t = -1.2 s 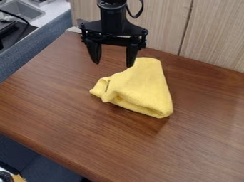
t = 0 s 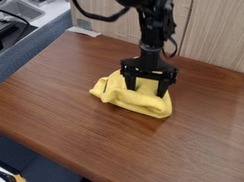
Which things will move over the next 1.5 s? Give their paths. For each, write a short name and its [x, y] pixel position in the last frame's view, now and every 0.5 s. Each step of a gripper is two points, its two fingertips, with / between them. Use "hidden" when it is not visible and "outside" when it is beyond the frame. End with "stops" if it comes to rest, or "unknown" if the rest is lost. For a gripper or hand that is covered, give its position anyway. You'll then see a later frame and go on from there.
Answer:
yellow cloth: [137, 89] [131, 84] [109, 78] [75, 75]
black robot gripper: [131, 92]/[160, 98] [125, 89]/[153, 95] [105, 84]/[133, 86] [72, 80]/[100, 78]

